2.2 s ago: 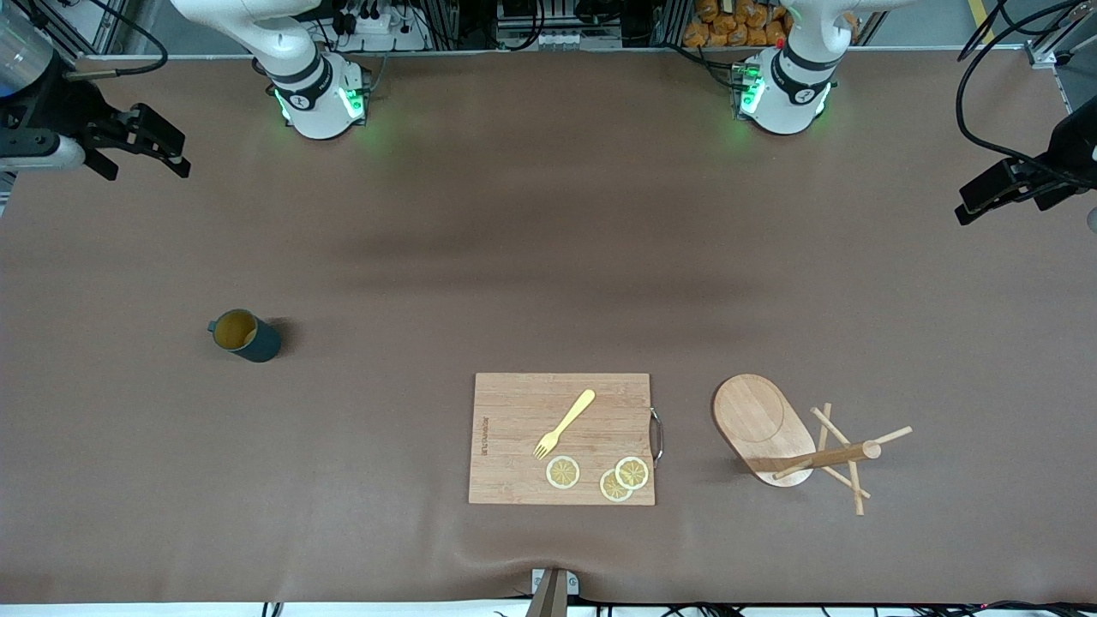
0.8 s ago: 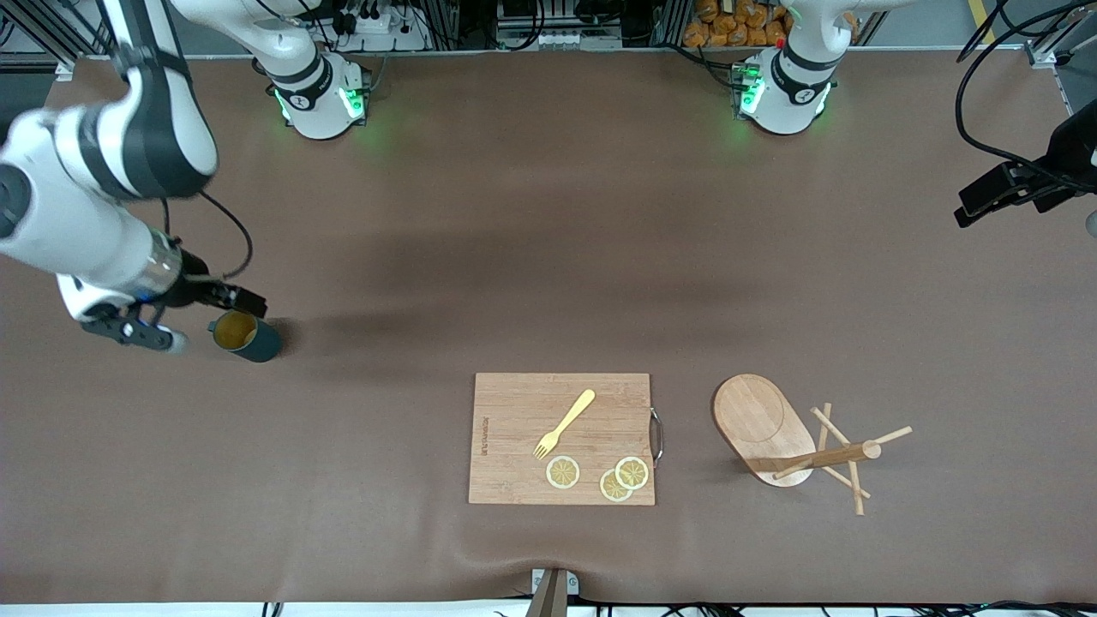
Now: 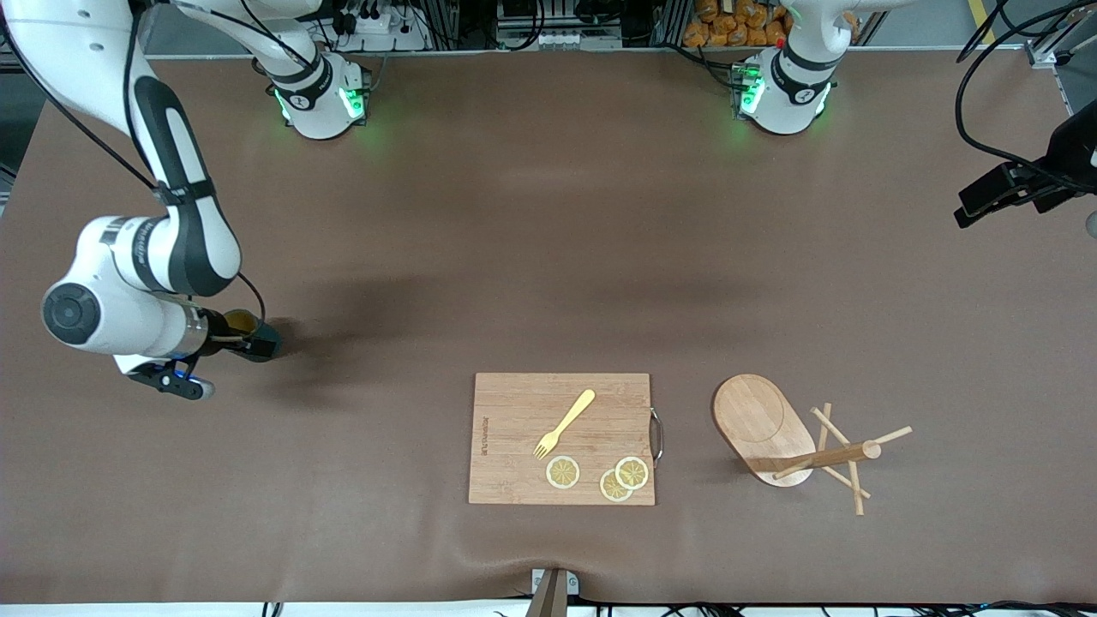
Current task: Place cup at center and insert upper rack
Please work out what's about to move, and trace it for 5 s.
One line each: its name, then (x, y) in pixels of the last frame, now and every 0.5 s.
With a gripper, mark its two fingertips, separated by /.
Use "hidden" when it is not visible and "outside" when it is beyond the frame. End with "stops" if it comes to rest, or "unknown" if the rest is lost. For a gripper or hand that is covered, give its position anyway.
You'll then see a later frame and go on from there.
dark teal mug: (245, 336) (245, 336) (248, 337) (257, 336) (322, 321) (428, 287) (508, 255) (548, 236) (563, 229) stops
robot's left gripper: (961, 221)/(1033, 207) (961, 221)/(1033, 207) (961, 221)/(1033, 207) (962, 220)/(1034, 206) (961, 220)/(1033, 206) (959, 221)/(1031, 208) (953, 228)/(1024, 215) (950, 232)/(1021, 219) (949, 232)/(1020, 219) (949, 232)/(1020, 219) (940, 231)/(1011, 220)
robot's right gripper: (226, 332)/(269, 346) (245, 336)/(278, 347) (263, 339)/(266, 340) (264, 338)/(266, 339) (332, 320)/(334, 320) (450, 278)/(452, 279) (537, 247)/(539, 248) (566, 232)/(568, 233) (578, 230)/(580, 231) (578, 233)/(583, 237) (571, 228)/(602, 249)

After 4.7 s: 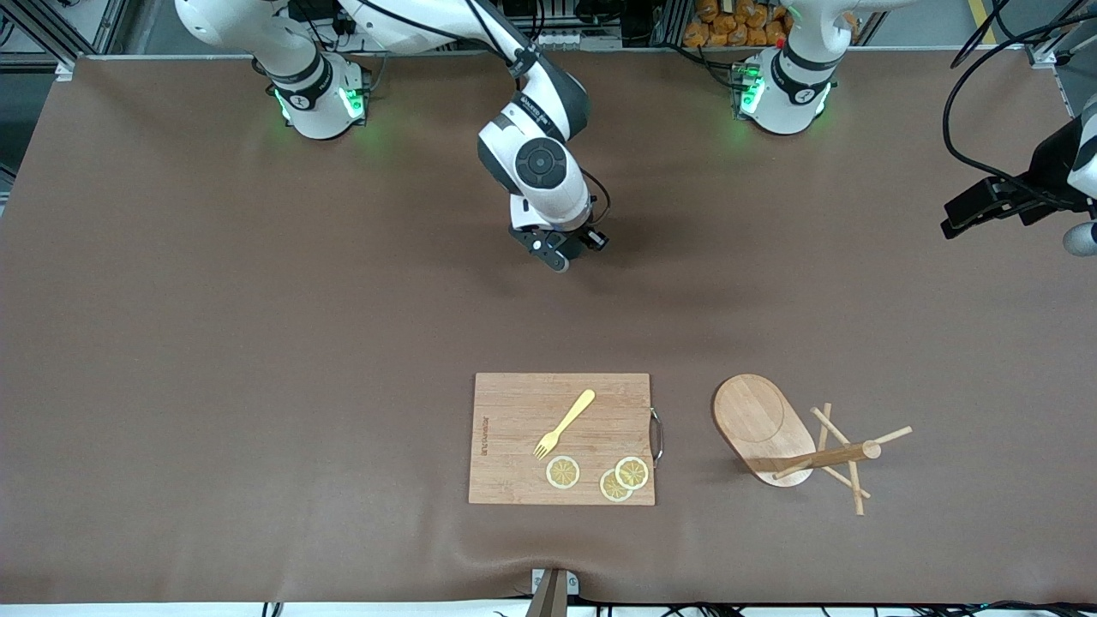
robot's left gripper: (947, 232)/(1018, 219) (926, 230)/(998, 219) (846, 222)/(913, 203) (723, 205)/(782, 176) (598, 204)/(649, 170) (523, 218)/(564, 184) (503, 219)/(536, 184) (505, 230)/(531, 195) (513, 242)/(535, 207) (513, 236)/(534, 202) (522, 235)/(541, 200)
robot's right gripper: (575, 230)/(592, 243) (562, 230)/(599, 254) (464, 259)/(511, 276) (292, 275)/(347, 281) (140, 225)/(203, 226) (91, 223)/(160, 224) (75, 232)/(142, 228) (97, 204)/(165, 204) (85, 202)/(154, 202) (84, 192)/(152, 193) (84, 188)/(152, 189)

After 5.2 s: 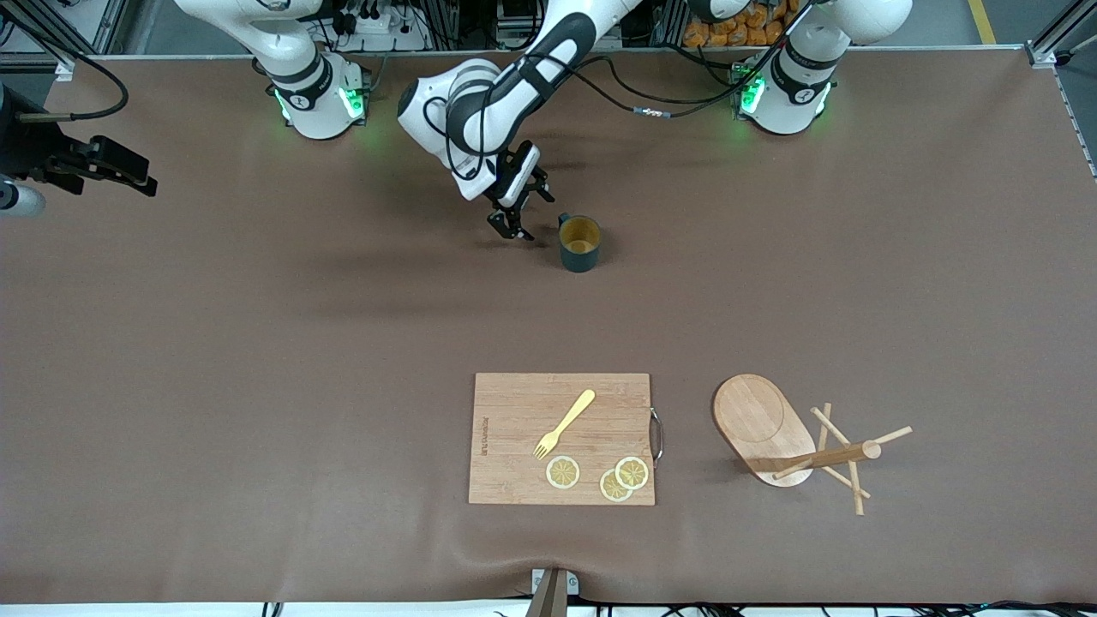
dark teal mug: (579, 243) (579, 243) (579, 243) (577, 244) (570, 246) (562, 251) (564, 257) (614, 281) (664, 305) (723, 334) (760, 354)
robot's left gripper: (528, 233)/(547, 198) (542, 226)/(564, 191) (549, 233)/(572, 204) (556, 232)/(572, 212) (561, 227)/(567, 220) (557, 230)/(563, 223) (555, 235)/(561, 227) (584, 244)/(591, 235) (640, 267)/(647, 257) (702, 299)/(708, 288) (754, 321)/(757, 309)

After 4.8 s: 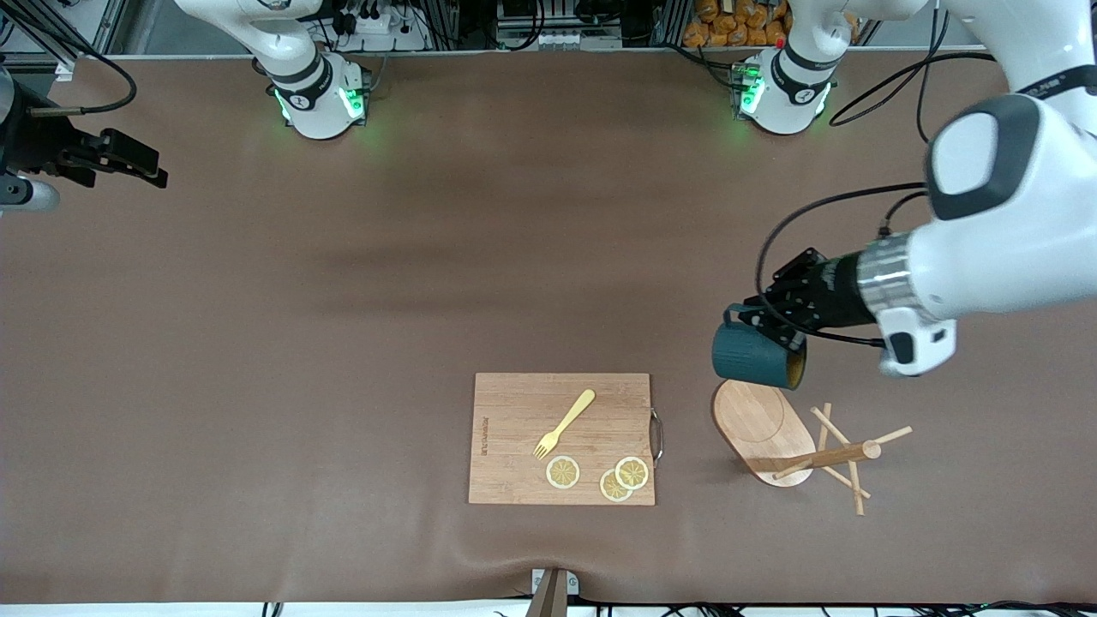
dark teal mug: (758, 351) (764, 358) (771, 364) (778, 370) (787, 382) (795, 394) (801, 403) (805, 408) (814, 412) (815, 417) (807, 420)
robot's left gripper: (740, 316)/(744, 304) (762, 326)/(765, 313) (780, 333)/(782, 321) (776, 338)/(779, 326) (789, 353)/(791, 341) (801, 367)/(801, 355) (803, 373)/(803, 360) (809, 380)/(808, 368) (818, 384)/(817, 372) (819, 388)/(818, 376) (812, 392)/(810, 380)

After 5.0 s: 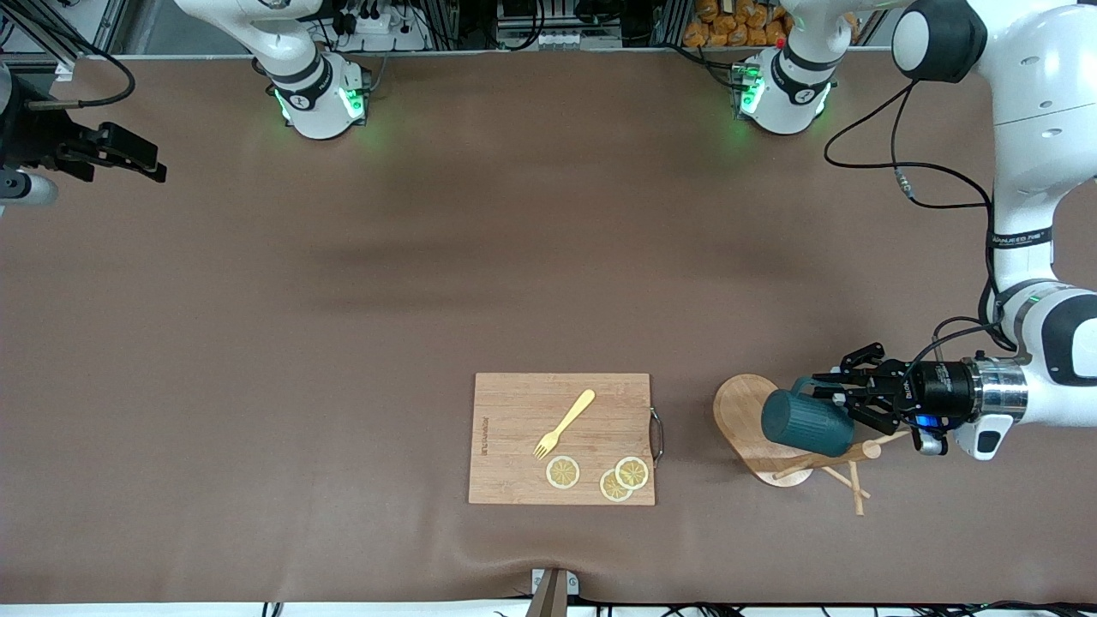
robot's left gripper: (812, 392)/(810, 380) (811, 392)/(809, 380) (817, 394)/(815, 381) (821, 401)/(816, 374) (853, 411)/(840, 355) (910, 393)/(889, 332) (965, 331)/(944, 276) (933, 285)/(942, 246) (956, 277)/(997, 243) (949, 263)/(1015, 241) (960, 231)/(1027, 212)

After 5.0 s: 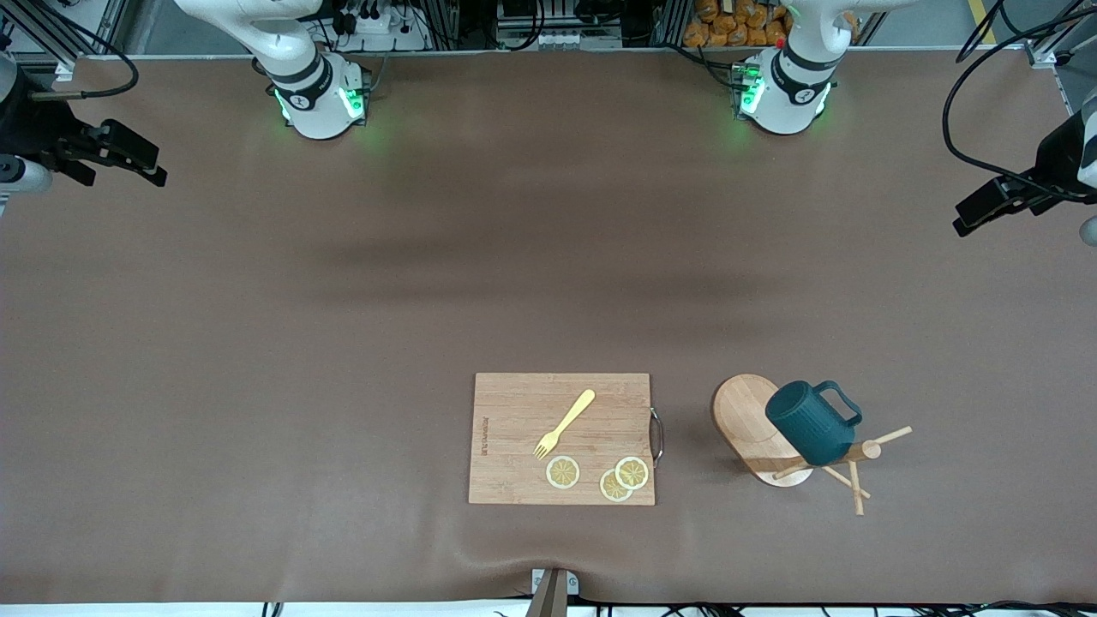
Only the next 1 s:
robot's left gripper: (960, 231)/(1027, 211) (937, 216)/(1005, 202) (915, 206)/(983, 195)

